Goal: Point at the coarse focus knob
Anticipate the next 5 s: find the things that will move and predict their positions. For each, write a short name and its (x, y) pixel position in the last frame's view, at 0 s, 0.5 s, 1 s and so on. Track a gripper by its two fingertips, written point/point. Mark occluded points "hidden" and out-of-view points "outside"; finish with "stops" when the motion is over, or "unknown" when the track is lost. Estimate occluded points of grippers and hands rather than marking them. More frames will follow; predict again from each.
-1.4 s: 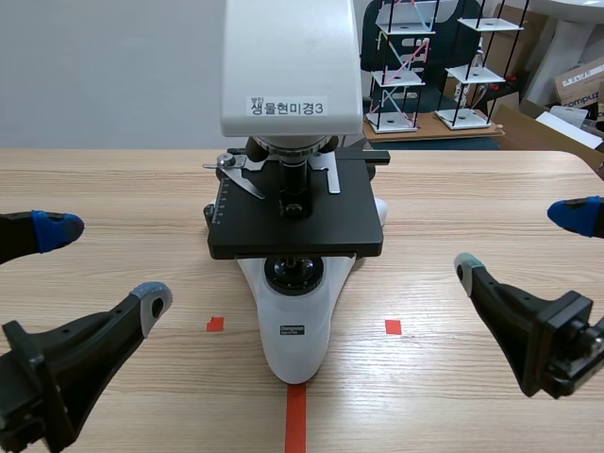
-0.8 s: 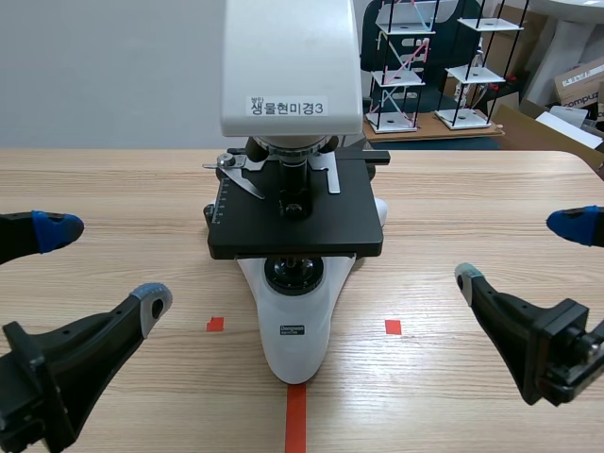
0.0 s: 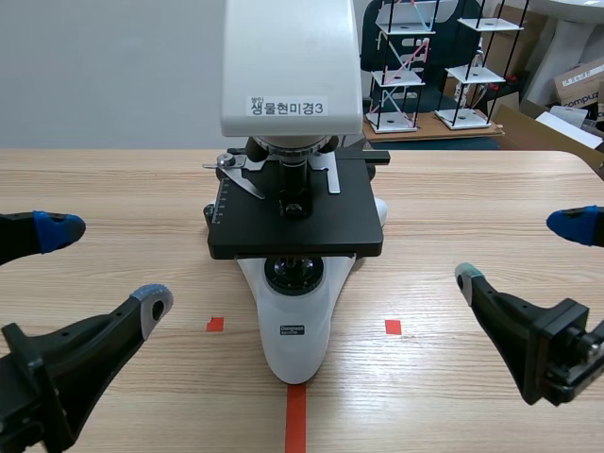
left gripper: (85, 226)/(167, 291) (84, 222)/(167, 286) (82, 217)/(166, 281) stops
right gripper: (547, 222)/(459, 268) (548, 222)/(458, 270) (548, 222)/(457, 273) (548, 222)/(457, 273) (551, 229)/(480, 265) (551, 188)/(511, 202) (509, 123)/(491, 128) (429, 71)/(415, 79) (398, 74)/(389, 81) (392, 86)/(383, 93) (390, 91)/(380, 98)

